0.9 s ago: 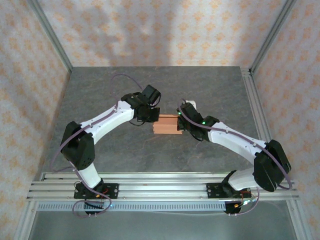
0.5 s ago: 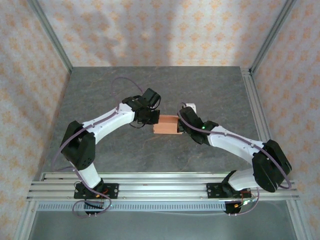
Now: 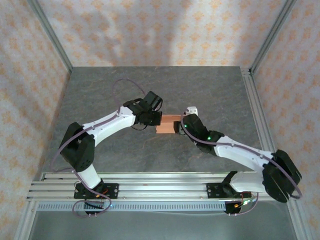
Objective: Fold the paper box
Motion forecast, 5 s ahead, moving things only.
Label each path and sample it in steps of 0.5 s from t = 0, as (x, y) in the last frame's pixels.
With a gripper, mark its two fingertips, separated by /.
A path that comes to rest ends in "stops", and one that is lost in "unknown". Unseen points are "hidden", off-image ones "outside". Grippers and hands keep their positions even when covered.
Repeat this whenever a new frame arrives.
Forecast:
robot's left gripper: (156, 121)/(157, 121) (157, 121)/(157, 121) (157, 122)/(160, 123) (152, 119)/(165, 119) (151, 123)/(158, 123) (154, 123)/(158, 123) (154, 123)/(158, 122) (152, 114)/(164, 114) (156, 106)/(167, 119) (171, 111)/(173, 123) (171, 119)/(172, 124)
robot's right gripper: (177, 122)/(188, 121) (179, 108)/(191, 111) (179, 114)/(190, 117) (179, 115)/(190, 118) (179, 117)/(190, 120) (179, 114)/(190, 117) (186, 116)/(186, 116) (183, 111)/(194, 114) (193, 109)/(206, 114) (194, 114)/(207, 119) (194, 114)/(207, 119)

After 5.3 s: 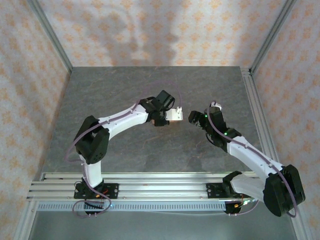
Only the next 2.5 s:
robot's left gripper: (166, 114)/(166, 120) (162, 103)/(163, 120) (145, 100)/(155, 116) (107, 110)/(124, 114) (99, 114)/(116, 114) (98, 113)/(115, 112)
robot's right gripper: (193, 114)/(207, 119) (193, 115)/(207, 120) (195, 111)/(212, 115) (214, 109)/(231, 113) stops

